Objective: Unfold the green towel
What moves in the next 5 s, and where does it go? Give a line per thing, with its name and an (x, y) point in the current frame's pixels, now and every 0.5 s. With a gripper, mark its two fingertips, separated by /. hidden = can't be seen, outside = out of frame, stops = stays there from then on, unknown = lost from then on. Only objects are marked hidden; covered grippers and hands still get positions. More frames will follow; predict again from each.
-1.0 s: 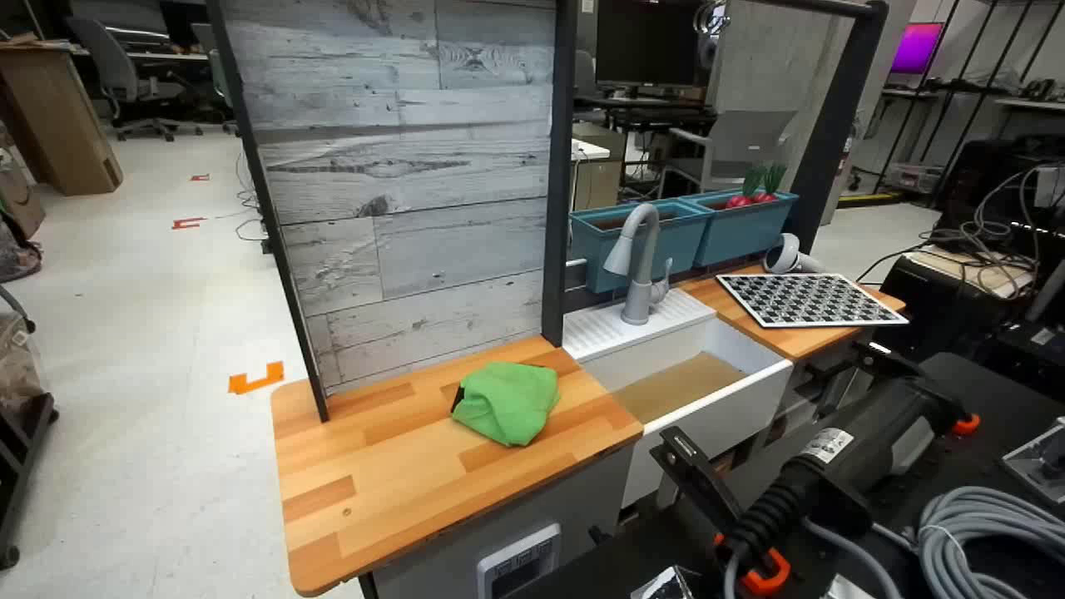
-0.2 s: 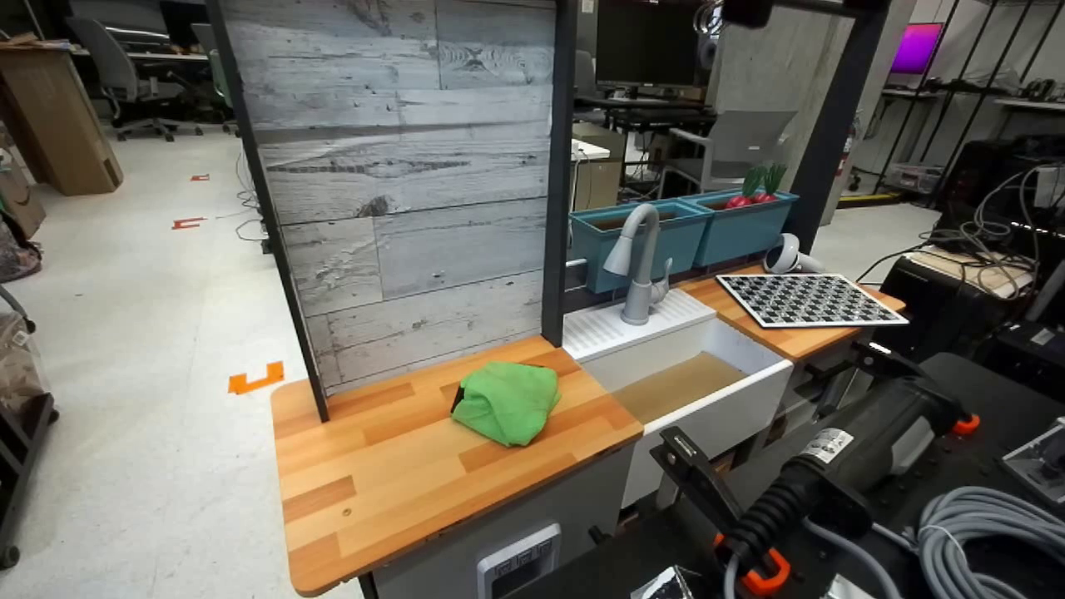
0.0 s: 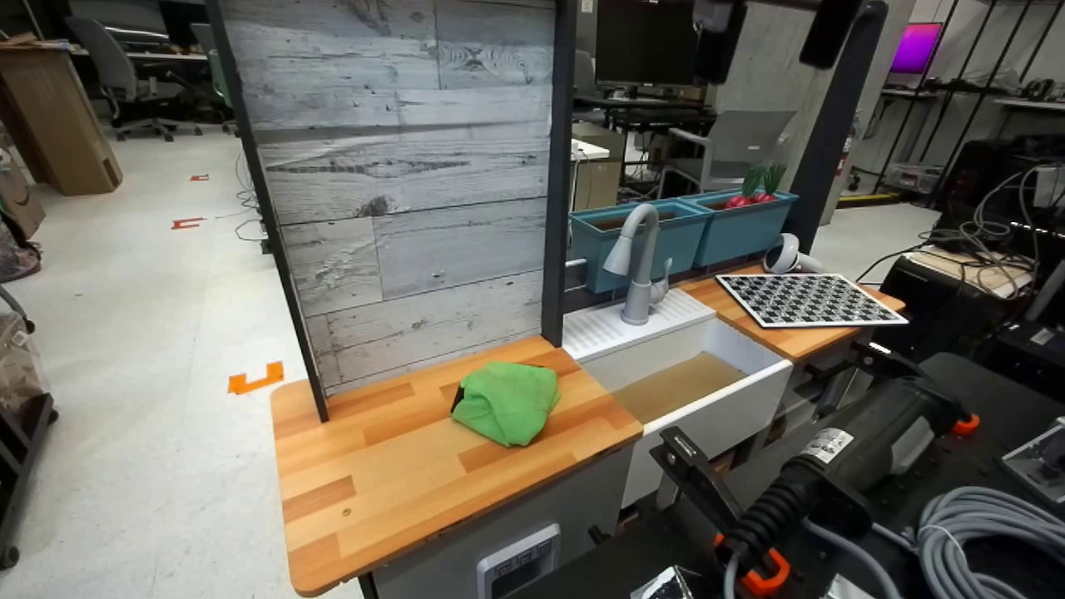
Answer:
gripper: (811, 62)/(713, 77) (747, 186)/(668, 199) (710, 223)/(635, 236) (705, 220)/(630, 234) (644, 260)/(576, 276) (616, 305)/(555, 326) (593, 330)/(537, 352) (582, 340)/(528, 361) (579, 345)/(526, 367) (562, 358)/(539, 368) (556, 362)/(548, 366)

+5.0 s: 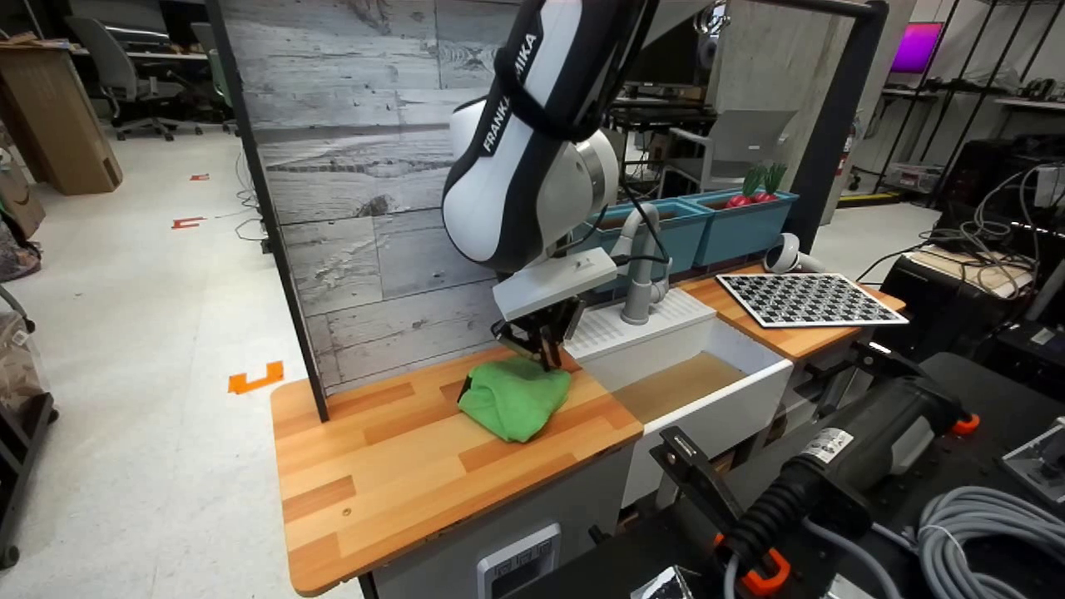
green towel: (514, 396) (513, 394) (512, 391) (507, 388) (494, 385) (482, 381) (474, 390) (471, 410) (472, 419) (473, 430) (476, 438)
gripper: (556, 362)/(548, 366) (567, 357)/(529, 373) (562, 361)/(524, 377) (559, 364)/(544, 370) (548, 363)/(544, 365) (506, 340)/(501, 341) (480, 330)/(475, 332) (467, 382)/(462, 385) (452, 433)/(447, 437) (484, 484)/(480, 490) (507, 470)/(492, 502)

